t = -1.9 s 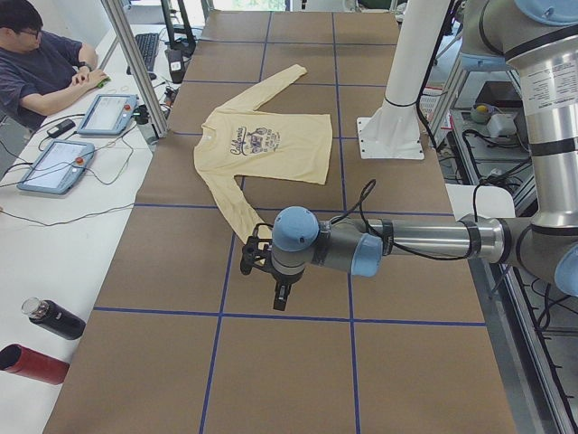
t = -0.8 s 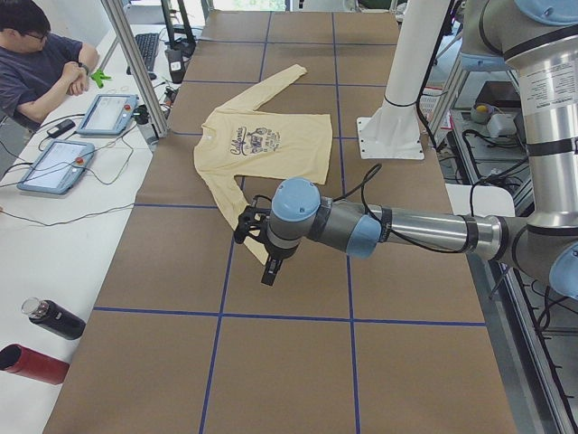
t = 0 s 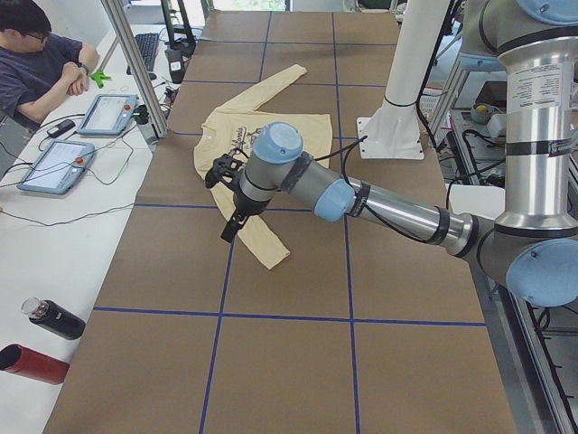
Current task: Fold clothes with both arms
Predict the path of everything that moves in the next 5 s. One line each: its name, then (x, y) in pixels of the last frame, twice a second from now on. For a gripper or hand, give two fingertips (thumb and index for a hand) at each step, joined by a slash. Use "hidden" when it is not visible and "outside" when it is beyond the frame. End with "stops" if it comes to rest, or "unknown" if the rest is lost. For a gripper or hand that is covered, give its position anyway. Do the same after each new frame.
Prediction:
robot's left gripper: (228, 239)/(245, 215) (192, 211)/(214, 191) (192, 208)/(215, 189) (196, 211)/(219, 192) (198, 210)/(221, 192) stops
robot's right gripper: (289, 1)/outside outside (281, 3)/outside (288, 29)/(288, 23) (293, 58)/(295, 49) (295, 66)/(296, 60) (295, 67)/(296, 62) stops

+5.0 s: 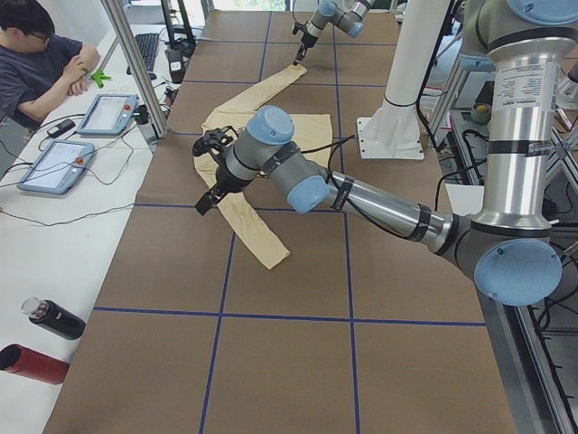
hand on the left: (78, 58)/(86, 62) (81, 63)/(88, 68) (81, 65)/(87, 70) (82, 66)/(89, 71) (86, 69)/(92, 74) (91, 72)/(97, 77) stops
hand on the right: (70, 89)/(74, 96) (70, 89)/(74, 96) (71, 89)/(75, 96) (73, 89)/(77, 95) (79, 87)/(83, 92) (87, 82)/(92, 86) (95, 77)/(101, 80) stops
robot's left gripper: (201, 212)/(223, 194) (201, 212)/(223, 194) (201, 213)/(223, 194) (201, 213)/(223, 194) (201, 214)/(223, 194) (201, 214)/(223, 195) (201, 214)/(223, 195) (205, 214)/(226, 195) (223, 225)/(241, 205) (240, 250)/(252, 228) (255, 262)/(260, 242)
robot's right gripper: (295, 66)/(295, 65) (283, 57)/(283, 57) (259, 63)/(259, 63) (239, 83)/(239, 82) (217, 109)/(218, 109) (216, 127)/(216, 127) (215, 134)/(219, 130) (219, 121)/(229, 108) (228, 92)/(234, 79) (249, 58)/(250, 47) (263, 44)/(262, 34)

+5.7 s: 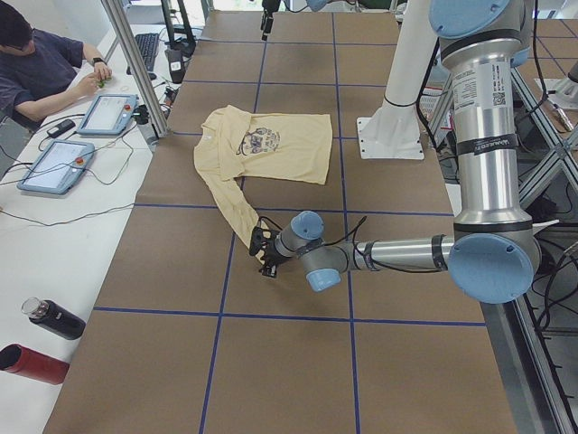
pale yellow long-sleeved shirt: (254, 159) (254, 159) (254, 159) (254, 159) (254, 159) (254, 158) (254, 156) (255, 151) (257, 146) stops
robot's left gripper: (261, 271)/(263, 260) (264, 270)/(265, 259) (267, 268)/(268, 258) (268, 267)/(270, 259) (269, 264)/(269, 263) (271, 249)/(271, 249) (254, 199)/(255, 198) (240, 139)/(241, 139) (225, 103)/(225, 103) (224, 96)/(224, 96) (229, 101)/(229, 101)

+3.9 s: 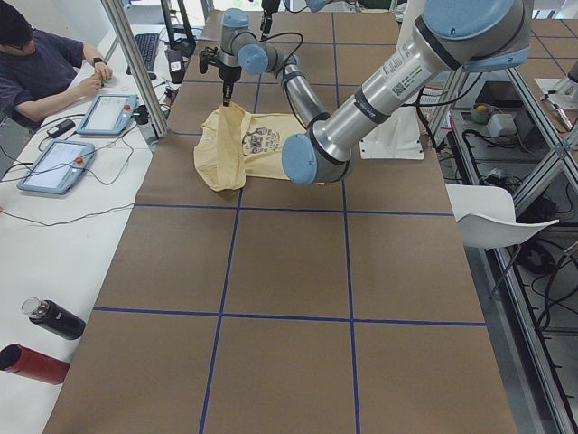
robot's left gripper: (226, 106)/(226, 106) (223, 95)/(223, 95) (228, 101)/(228, 101) (233, 97)/(231, 88) (245, 106)/(248, 90) (265, 125)/(273, 108) (279, 140)/(287, 122) (300, 166)/(306, 149) (309, 180)/(314, 163) (311, 184)/(314, 170) (319, 184)/(321, 172)
robot's right gripper: (263, 41)/(263, 32) (263, 41)/(262, 32) (263, 42)/(262, 32) (263, 43)/(262, 33) (262, 44)/(263, 36) (276, 61)/(277, 52) (296, 79)/(296, 71) (306, 89)/(305, 78) stops

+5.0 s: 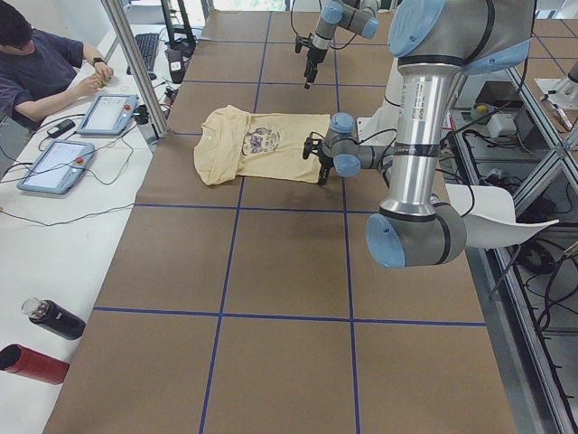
pale yellow long-sleeved shirt: (259, 146) (259, 145) (259, 144) (258, 143) (258, 143) (258, 143) (258, 143) (258, 143) (258, 142) (258, 141) (277, 137)
robot's left gripper: (319, 184)/(322, 172) (321, 183)/(323, 175) (324, 174)/(324, 173) (326, 165)/(326, 165) (326, 165)/(326, 165) (326, 165)/(326, 165) (326, 166)/(326, 165) (326, 165)/(326, 165) (326, 165)/(326, 165) (327, 161)/(327, 161) (337, 136)/(337, 135)
robot's right gripper: (306, 89)/(306, 78) (306, 89)/(306, 78) (309, 92)/(308, 81) (323, 105)/(325, 95) (332, 114)/(333, 106) (326, 113)/(327, 108) (325, 118)/(325, 114) (326, 119)/(326, 115) (326, 118)/(326, 116) (320, 109)/(321, 109) (317, 77)/(317, 77)

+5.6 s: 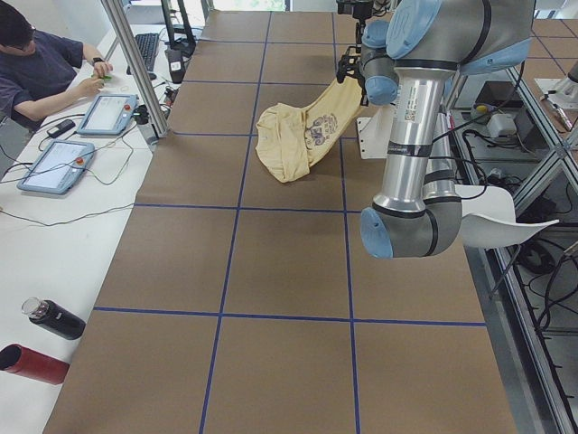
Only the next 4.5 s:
pale yellow long-sleeved shirt: (305, 132) (301, 136) (297, 139) (294, 143) stops
robot's left gripper: (363, 104)/(363, 103) (353, 112)/(353, 112) (316, 129)/(316, 129) (295, 135)/(295, 135) (277, 151)/(277, 150) (272, 164)/(272, 163) (271, 165)/(271, 164) (270, 165)/(270, 164) (269, 165)/(272, 157) (281, 166)/(286, 150)
robot's right gripper: (357, 54)/(357, 54) (337, 66)/(337, 66) (302, 82)/(303, 82) (285, 88)/(285, 88) (276, 99)/(276, 99) (274, 106)/(274, 106) (272, 104)/(272, 104) (270, 103)/(270, 103) (267, 102)/(269, 95) (264, 87)/(266, 77)

